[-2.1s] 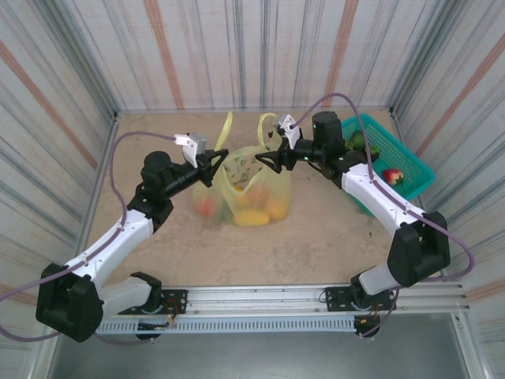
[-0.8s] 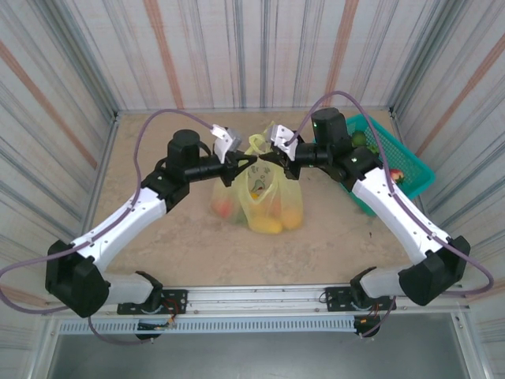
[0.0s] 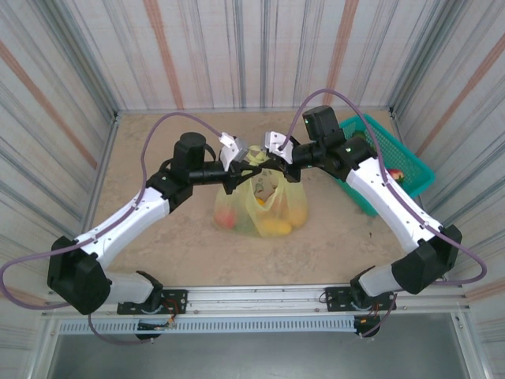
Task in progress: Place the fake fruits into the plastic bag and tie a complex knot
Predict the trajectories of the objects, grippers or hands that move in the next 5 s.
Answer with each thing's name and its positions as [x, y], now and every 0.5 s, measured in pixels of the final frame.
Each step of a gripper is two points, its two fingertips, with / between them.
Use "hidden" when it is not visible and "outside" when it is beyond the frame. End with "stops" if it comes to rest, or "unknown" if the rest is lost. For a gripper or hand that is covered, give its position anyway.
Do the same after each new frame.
robot's left gripper: [260, 170]/[260, 170] [261, 166]/[261, 167] [261, 163]/[263, 167] [260, 166]/[261, 168] [260, 165]/[263, 170] [263, 163]/[265, 170] [264, 167]/[264, 167] [262, 163]/[262, 163] [260, 158]/[264, 165] [260, 160]/[263, 164] [261, 163]/[261, 163]
robot's right gripper: [260, 167]/[260, 166] [265, 170]/[265, 170] [257, 177]/[257, 177] [264, 164]/[264, 164] [260, 171]/[260, 171] [257, 174]/[257, 174] [254, 179]/[254, 178] [256, 180]/[263, 164] [258, 166]/[258, 166] [249, 177]/[249, 177] [257, 174]/[264, 160]

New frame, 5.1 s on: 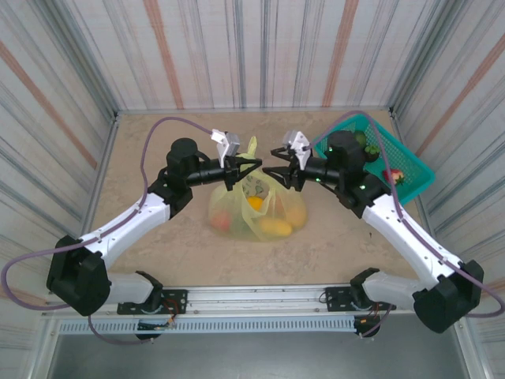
robot's left gripper: [261, 163]/[261, 163] [262, 163]/[262, 164] [262, 164]/[262, 165] [261, 163]/[263, 166] [261, 163]/[261, 163] [263, 163]/[264, 163] [263, 167]/[263, 168] [261, 166]/[262, 168] [262, 168]/[263, 169] [261, 169]/[261, 170] [262, 174]/[262, 174]
robot's right gripper: [263, 170]/[271, 154] [251, 149]/[260, 140] [251, 139]/[252, 139] [256, 135]/[256, 135] [265, 129]/[265, 129] [263, 182]/[263, 182] [257, 181]/[257, 181] [260, 179]/[260, 179] [261, 179]/[261, 179] [266, 177]/[266, 177] [271, 175]/[271, 175]

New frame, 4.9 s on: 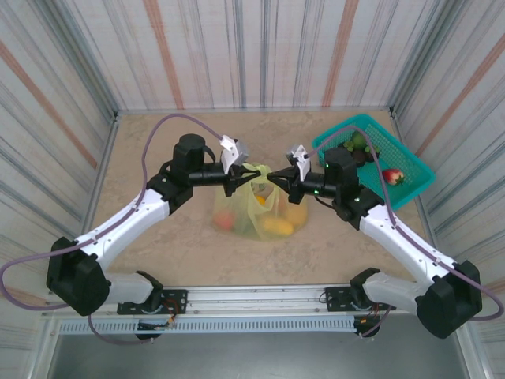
robot's left gripper: [261, 172]/[262, 173] [263, 172]/[265, 178] [263, 168]/[265, 175] [262, 168]/[264, 173] [264, 172]/[264, 173] [265, 176]/[265, 176] [266, 179]/[266, 179] [266, 180]/[266, 180] [263, 178]/[263, 179] [253, 165]/[256, 182] [245, 144]/[253, 156]
robot's right gripper: [269, 177]/[269, 177] [272, 178]/[272, 178] [262, 189]/[262, 189] [261, 188]/[261, 188] [256, 203]/[265, 186] [275, 191]/[282, 172] [261, 187]/[265, 169] [252, 187]/[254, 174] [252, 179]/[252, 178] [261, 171]/[261, 171] [261, 171]/[261, 171]

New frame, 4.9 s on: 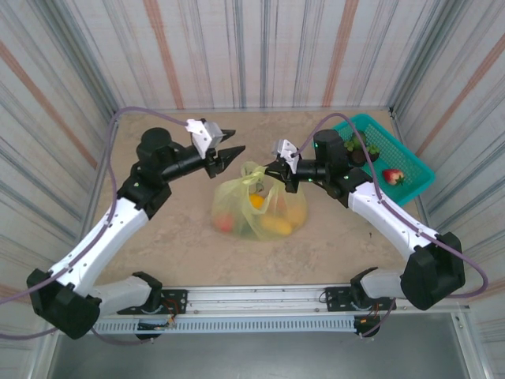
robot's left gripper: [235, 134]/[244, 148] [255, 169]/[259, 178] [251, 175]/[255, 185] [258, 178]/[260, 184] [260, 180]/[260, 180] [259, 180]/[259, 180] [258, 179]/[258, 179] [256, 177]/[256, 177] [256, 176]/[256, 177] [253, 173]/[254, 174] [253, 173]/[253, 173]
robot's right gripper: [261, 170]/[261, 170] [261, 174]/[261, 174] [261, 174]/[261, 174] [261, 174]/[261, 174] [261, 174]/[261, 174] [263, 172]/[264, 170] [269, 169]/[271, 164] [283, 169]/[286, 165] [266, 205]/[272, 200] [251, 191]/[258, 193] [242, 192]/[249, 196]

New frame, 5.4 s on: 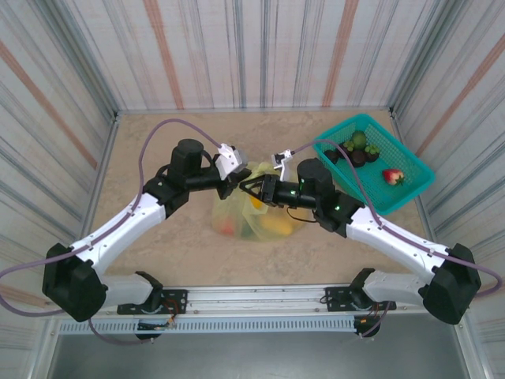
robot's left gripper: [252, 174]/[252, 174] [250, 175]/[250, 175] [242, 170]/[242, 170] [233, 163]/[234, 163] [222, 151]/[223, 152] [222, 174]/[222, 174] [192, 175]/[192, 175] [187, 190]/[195, 183] [220, 179]/[232, 175] [234, 183]/[241, 181] [234, 178]/[242, 175]
robot's right gripper: [241, 186]/[246, 189] [244, 189]/[245, 189] [260, 202]/[260, 202] [273, 209]/[273, 209] [276, 184]/[276, 184] [276, 191]/[276, 191] [293, 188]/[293, 188] [305, 204]/[305, 204] [293, 196]/[293, 196] stops

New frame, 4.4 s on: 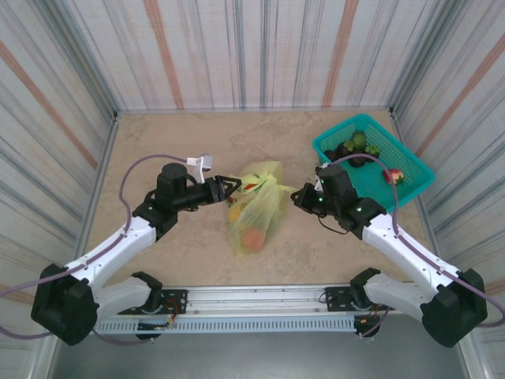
teal plastic basket of fake fruits: [373, 163] [373, 163] [373, 163] [373, 163] [373, 163] [373, 163] [373, 163] [373, 163] [373, 162] [369, 150] [365, 138]
robot's left gripper: [232, 185]/[240, 183] [236, 178]/[241, 176] [233, 174]/[242, 170] [227, 165]/[227, 165] [207, 167]/[207, 167] [200, 172]/[214, 167] [158, 166]/[188, 163] [150, 183]/[182, 187] [151, 191]/[181, 193] [153, 189]/[180, 189] [157, 181]/[183, 182]
robot's right gripper: [292, 196]/[292, 196] [292, 196]/[292, 196] [290, 197]/[290, 197] [294, 189]/[294, 190] [305, 186]/[305, 186] [295, 185]/[314, 195] [328, 176]/[358, 184] [353, 203]/[382, 217] [351, 206]/[378, 217] [337, 174]/[363, 178] [338, 176]/[363, 180]

